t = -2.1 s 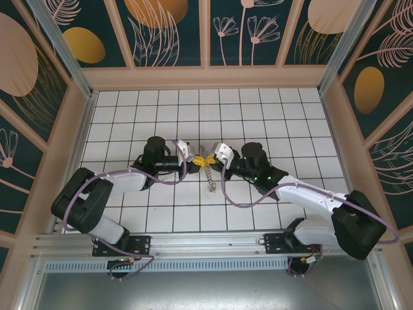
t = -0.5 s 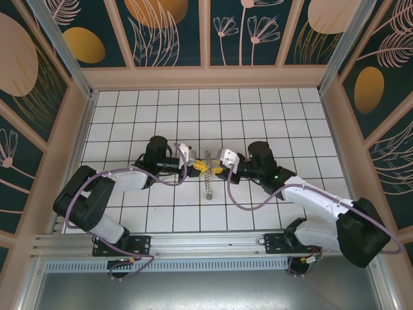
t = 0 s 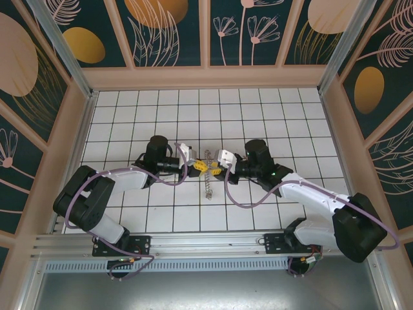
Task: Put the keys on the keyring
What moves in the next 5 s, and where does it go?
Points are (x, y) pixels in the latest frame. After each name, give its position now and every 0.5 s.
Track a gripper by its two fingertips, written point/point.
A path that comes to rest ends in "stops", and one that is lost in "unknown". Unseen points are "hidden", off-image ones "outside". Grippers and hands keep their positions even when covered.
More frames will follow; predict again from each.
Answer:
robot's left gripper: (207, 169)/(207, 169) (207, 169)/(207, 169) (206, 165)/(206, 169) (203, 160)/(204, 167) (206, 161)/(207, 169) (207, 164)/(208, 169) (208, 166)/(208, 169) (209, 168)/(209, 168) (212, 168)/(212, 168) (212, 167)/(212, 168) (211, 162)/(211, 168)

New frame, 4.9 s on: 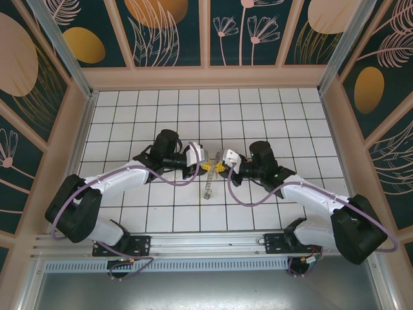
robot's right gripper: (216, 168)/(216, 168) (215, 167)/(215, 167) (214, 167)/(214, 167) (214, 167)/(214, 167) (215, 168)/(216, 165) (220, 172)/(221, 168) (221, 166)/(223, 162) (217, 163)/(218, 163) stops

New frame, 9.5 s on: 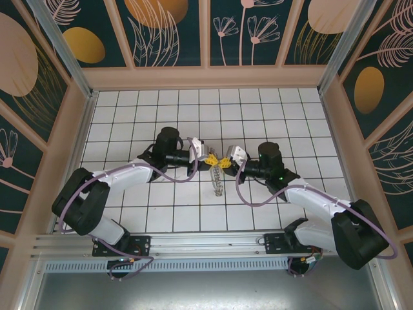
metal keyring plate with small rings: (216, 171) (216, 170) (216, 169) (217, 169) (218, 169) (217, 169) (211, 168) (206, 167) (213, 170) stops
robot's right gripper: (219, 164)/(219, 164) (219, 163)/(219, 163) (218, 163)/(218, 163) (221, 170)/(222, 167) (226, 164)/(228, 160) (222, 162)/(223, 160) (220, 161)/(220, 161) (219, 160)/(221, 157) (224, 160)/(226, 155) (219, 161)/(220, 156) (219, 164)/(220, 159)

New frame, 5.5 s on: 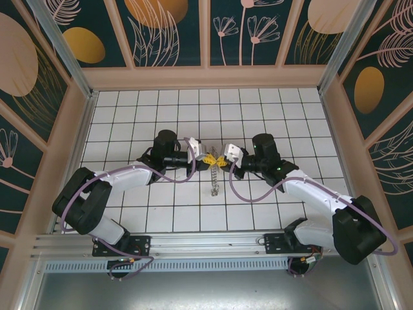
metal keyring plate with small rings: (214, 170) (213, 170) (212, 170) (213, 169) (213, 169) (213, 168) (213, 168) (212, 168) (211, 167) (209, 164) (207, 163)
robot's left gripper: (216, 162)/(216, 162) (215, 161)/(215, 163) (214, 160)/(214, 163) (213, 162)/(213, 163) (214, 161)/(214, 162) (214, 156)/(215, 159) (213, 159)/(213, 159) (215, 160)/(215, 161) (215, 158)/(215, 158) (216, 155)/(216, 155) (208, 154)/(208, 154)
robot's right gripper: (217, 163)/(218, 162) (217, 162)/(217, 162) (216, 162)/(216, 162) (216, 162)/(217, 161) (216, 162)/(217, 161) (217, 159)/(217, 159) (217, 160)/(217, 159) (216, 163)/(216, 161) (217, 163)/(219, 158) (223, 161)/(225, 157) (237, 139)/(243, 137)

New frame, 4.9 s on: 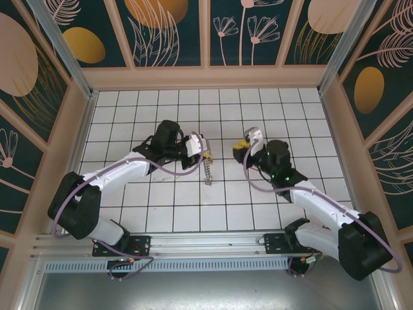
metal keyring plate with small rings: (207, 162) (207, 170) (208, 181) (208, 181) (208, 181) (208, 181) (207, 181) (206, 179) (207, 169) (207, 153) (207, 145)
key with yellow tag: (210, 161) (222, 167) (229, 182) (229, 182) (229, 182) (229, 182) (228, 181) (226, 181) (224, 173) (222, 159) (220, 149)
robot's left gripper: (208, 154)/(208, 154) (218, 169)/(218, 170) (225, 172)/(226, 178) (178, 146)/(195, 152) (184, 166)/(200, 167) (193, 172)/(205, 173) (194, 172)/(204, 172) (193, 171)/(205, 171) (187, 153)/(202, 152) (185, 143)/(196, 139) (194, 138)/(201, 135)
robot's right gripper: (233, 146)/(238, 143) (243, 145)/(249, 146) (240, 157)/(246, 158) (223, 169)/(229, 170) (223, 170)/(230, 171) (219, 171)/(224, 172) (218, 170)/(220, 171) (219, 168)/(219, 168) (221, 154)/(221, 154) (225, 142)/(225, 142) (222, 134)/(222, 134)

